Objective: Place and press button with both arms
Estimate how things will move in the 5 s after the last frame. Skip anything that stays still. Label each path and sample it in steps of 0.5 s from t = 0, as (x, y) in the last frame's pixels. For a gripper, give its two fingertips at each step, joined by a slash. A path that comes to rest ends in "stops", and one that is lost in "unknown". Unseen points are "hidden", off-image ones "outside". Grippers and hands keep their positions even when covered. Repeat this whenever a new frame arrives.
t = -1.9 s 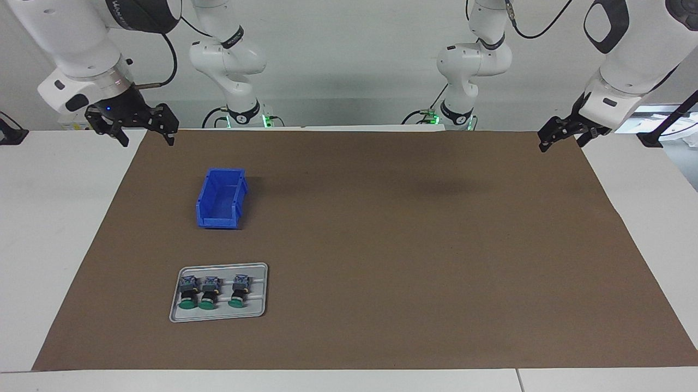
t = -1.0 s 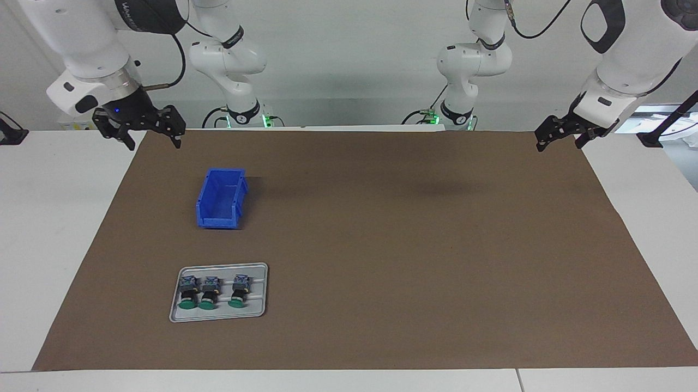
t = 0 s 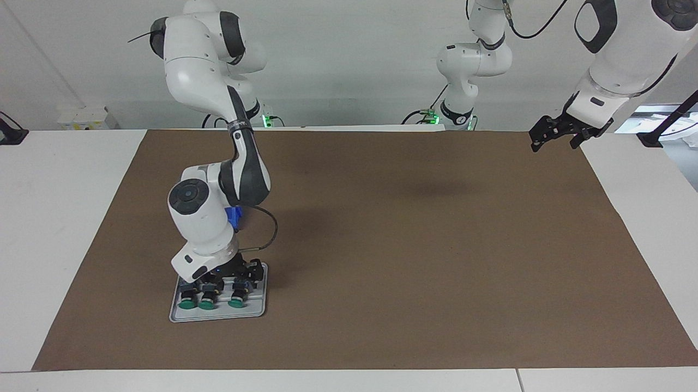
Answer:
green push button: (239, 291) (239, 290) (241, 282) (243, 273) (249, 263) (325, 230) (357, 223) stops
robot's left gripper: (536, 148)/(572, 145) (535, 148)/(571, 145) (535, 148)/(571, 145) (536, 148)/(571, 145) (535, 148)/(571, 145) (535, 148)/(571, 145) (535, 148)/(571, 145) (536, 149)/(572, 145) (537, 149)/(572, 145) (534, 151)/(568, 143) (484, 154)/(513, 141)
robot's right gripper: (223, 287)/(254, 286) (226, 289)/(255, 288) (227, 286)/(255, 285) (231, 285)/(245, 285) (245, 255)/(260, 255) (330, 214)/(342, 221) (361, 217)/(367, 228) (366, 221)/(367, 232) (368, 211)/(369, 233) (320, 190)/(325, 218) (214, 165)/(230, 190)

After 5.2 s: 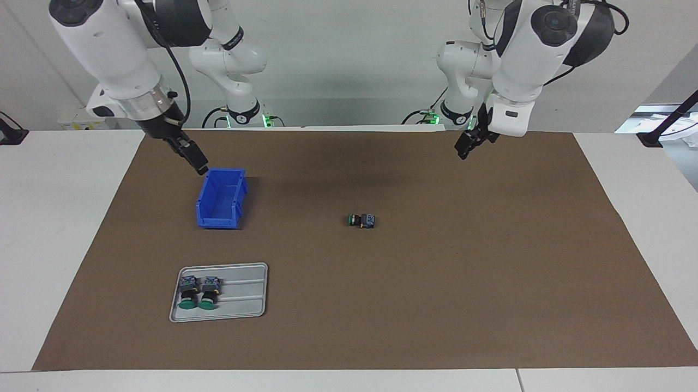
robot's left gripper: (463, 156)/(490, 141) (416, 178)/(433, 156) (390, 196)/(401, 172) (383, 201)/(394, 177) (362, 214)/(370, 190) (353, 224)/(358, 201) (354, 228)/(358, 205) (355, 230)/(358, 208) (355, 227)/(358, 213) stops
robot's right gripper: (181, 151)/(204, 172) (154, 148)/(191, 153) (150, 148)/(189, 151) stops

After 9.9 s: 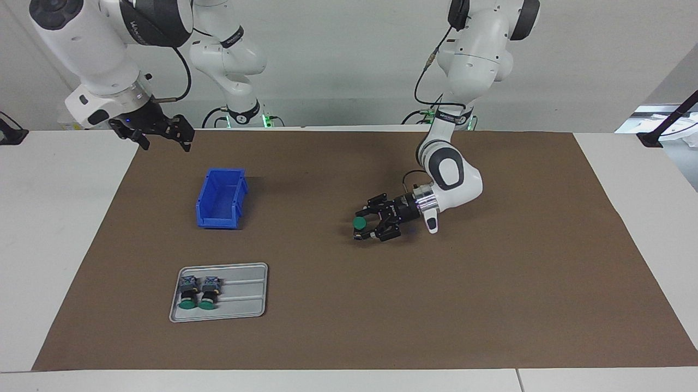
robot's left gripper: (363, 237)/(358, 218) (363, 229)/(361, 209) (364, 214)/(368, 197) (363, 212)/(370, 201) (373, 214)/(376, 212) (362, 215)/(363, 214) (358, 221)/(359, 221) (359, 223)/(360, 222) (359, 224)/(359, 223) (360, 221)/(361, 221) (411, 223)/(420, 217)

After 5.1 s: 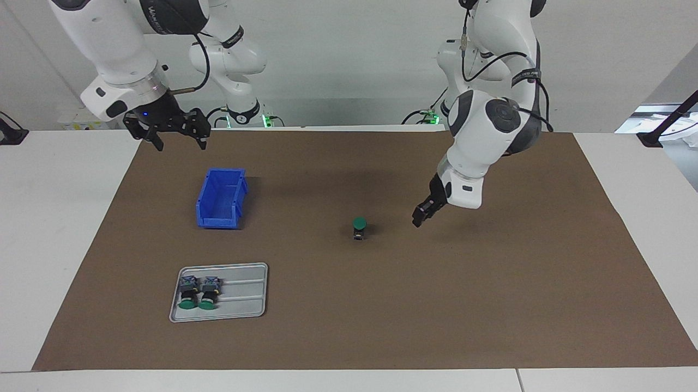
green push button: (359, 229) (359, 229) (359, 229) (357, 229) (353, 229) (315, 224) (209, 199) (211, 193) (216, 194) (222, 196) (227, 200)
robot's left gripper: (418, 224)/(429, 216) (460, 229)/(479, 213) (507, 212)/(531, 199) (539, 176)/(570, 165) (550, 156)/(581, 145) (550, 154)/(582, 144) (546, 154)/(579, 145) (544, 161)/(577, 152) (540, 160)/(573, 153) stops
robot's right gripper: (163, 148)/(203, 147) (293, 178)/(329, 179) (343, 217)/(375, 221) (345, 229)/(374, 233) (349, 231)/(364, 234) (311, 234)/(323, 234) (203, 202)/(216, 200) (207, 196)/(219, 194) (214, 198)/(225, 196) (218, 198)/(229, 196) (216, 197)/(232, 194)

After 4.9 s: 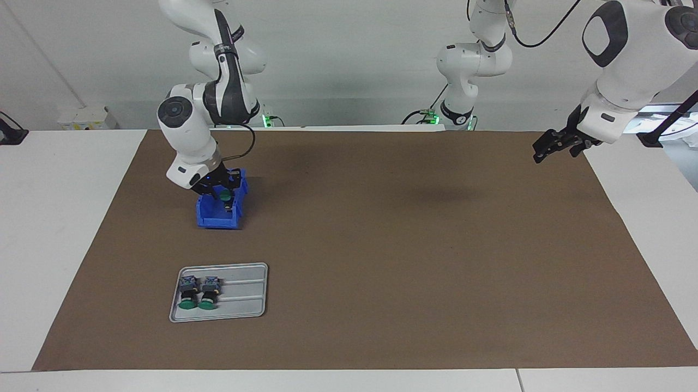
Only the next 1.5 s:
robot's right gripper: (217, 198)/(233, 194) (192, 181)/(225, 175) (157, 145)/(198, 139) (152, 146)/(194, 140)

